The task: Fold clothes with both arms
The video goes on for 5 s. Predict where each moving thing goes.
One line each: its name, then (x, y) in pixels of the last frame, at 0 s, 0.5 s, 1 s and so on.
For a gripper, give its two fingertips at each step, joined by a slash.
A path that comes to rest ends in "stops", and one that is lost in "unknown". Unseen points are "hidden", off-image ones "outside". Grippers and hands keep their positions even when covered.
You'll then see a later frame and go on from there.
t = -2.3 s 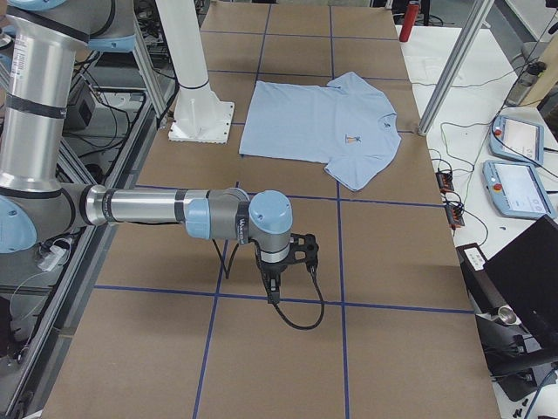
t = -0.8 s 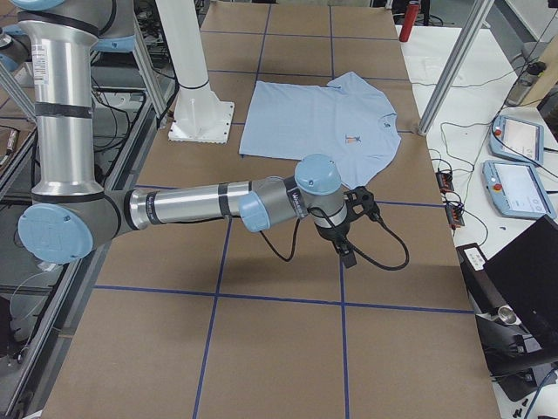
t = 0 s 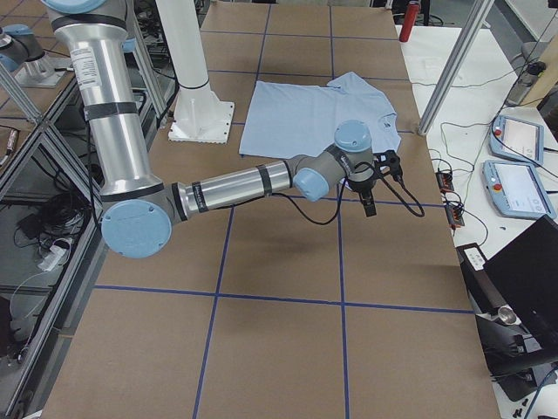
robot's right gripper: (363, 189)/(370, 213) (361, 175)/(363, 195) (354, 177)/(355, 191) (357, 183)/(359, 194) (357, 185)/(359, 194) (357, 187)/(358, 193) (359, 185)/(359, 185) (361, 161)/(361, 161) (357, 139)/(357, 140) (355, 136)/(355, 137) (354, 136)/(354, 136)

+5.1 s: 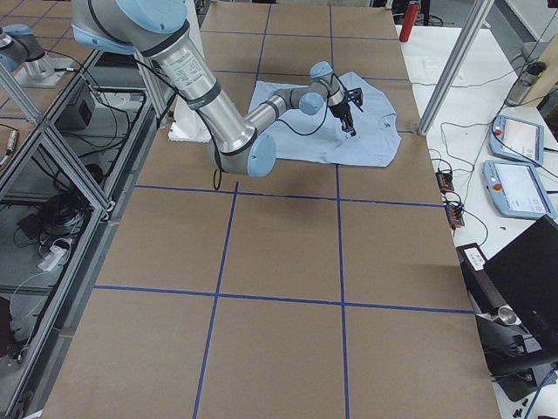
robot's left gripper: outside outside outside outside (345, 10)/(342, 16) (352, 41)/(351, 45) (352, 63)/(352, 68) (349, 72)/(349, 76) (348, 75)/(348, 78) (349, 76)/(349, 76) (349, 80)/(349, 80)
robot's right gripper: (354, 135)/(354, 136) (354, 131)/(354, 133) (357, 117)/(356, 130) (372, 122)/(375, 138) (385, 149)/(394, 168) (389, 173)/(402, 195) (387, 179)/(400, 200) stops

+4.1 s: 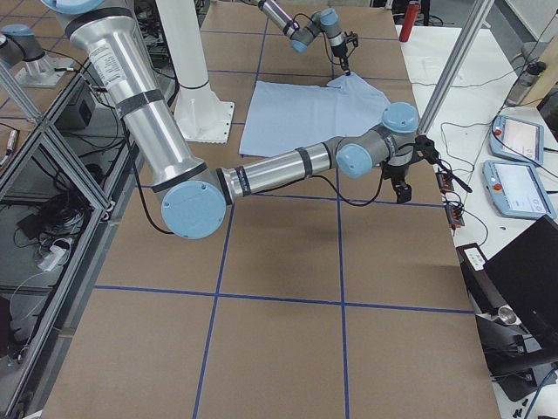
robot's left gripper: (348, 76)/(348, 77) (350, 75)/(350, 75) (348, 84)/(348, 85) (349, 97)/(350, 97) (349, 95)/(350, 100) (343, 82)/(343, 92) (330, 75)/(329, 83) (306, 70)/(305, 76) (276, 70)/(277, 76) (263, 79)/(265, 83) (261, 80)/(263, 85)
robot's right gripper: (387, 180)/(400, 201) (387, 179)/(400, 201) (387, 179)/(400, 201) (386, 179)/(399, 201) (383, 177)/(395, 199) (360, 151)/(364, 171) (314, 133)/(309, 152) (273, 131)/(264, 148) (251, 135)/(241, 148) (247, 131)/(237, 143) (247, 131)/(236, 143)

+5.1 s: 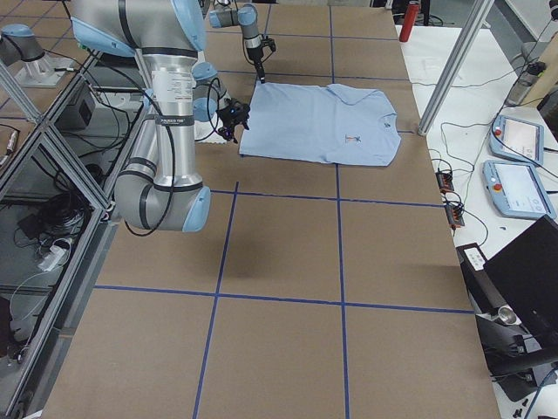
robot's left gripper: (261, 81)/(263, 85) (259, 82)/(261, 86) (257, 83)/(259, 87) (258, 85)/(258, 86) (258, 85)/(258, 86) (258, 86)/(258, 86) (258, 86)/(258, 86) (258, 86)/(258, 86) (258, 86)/(258, 86) (257, 85)/(257, 85) (247, 64)/(247, 64)
robot's right gripper: (247, 131)/(237, 143) (248, 131)/(237, 143) (248, 131)/(237, 144) (248, 132)/(237, 144) (249, 133)/(238, 146) (250, 139)/(242, 148) (250, 144)/(242, 154) (249, 146)/(241, 155) (246, 149)/(242, 153) (244, 150)/(243, 150) (239, 126)/(238, 127)

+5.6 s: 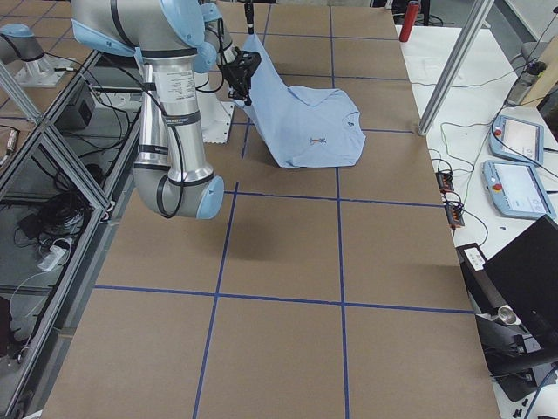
light blue T-shirt: (304, 117) (312, 118) (320, 120) (321, 124) (322, 128) stops
robot's left gripper: (249, 37)/(249, 37) (286, 40)/(286, 40) (315, 57)/(315, 57) (334, 71)/(334, 71) (341, 82)/(341, 82) (341, 83)/(341, 84) (336, 76)/(335, 81) (310, 73)/(309, 80) (293, 82)/(294, 87) (289, 85)/(290, 90) (285, 89)/(285, 93)
robot's right gripper: (246, 106)/(246, 106) (291, 109)/(291, 110) (333, 125)/(333, 126) (353, 140)/(353, 140) (357, 153)/(356, 153) (355, 151)/(354, 155) (357, 139)/(354, 153) (356, 142)/(356, 159) stops

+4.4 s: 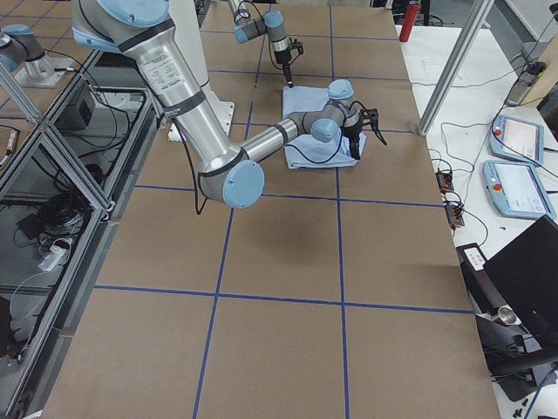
light blue T-shirt: (322, 128) (322, 128) (322, 128) (322, 127) (327, 122) (338, 110) (350, 99) stops
robot's left gripper: (290, 84)/(291, 89) (286, 88)/(286, 93) (284, 90)/(284, 93) (284, 91)/(284, 91) (304, 82)/(304, 82) (343, 73)/(343, 74) (369, 67)/(369, 67) (366, 62)/(364, 68) (362, 60)/(360, 70) stops
robot's right gripper: (357, 142)/(358, 159) (357, 142)/(357, 159) (357, 143)/(357, 160) (357, 144)/(357, 161) (357, 144)/(357, 161) (357, 143)/(357, 160) (356, 139)/(356, 156) (354, 123)/(350, 139) (353, 117)/(347, 128) (349, 122)/(343, 132) (347, 126)/(342, 136)

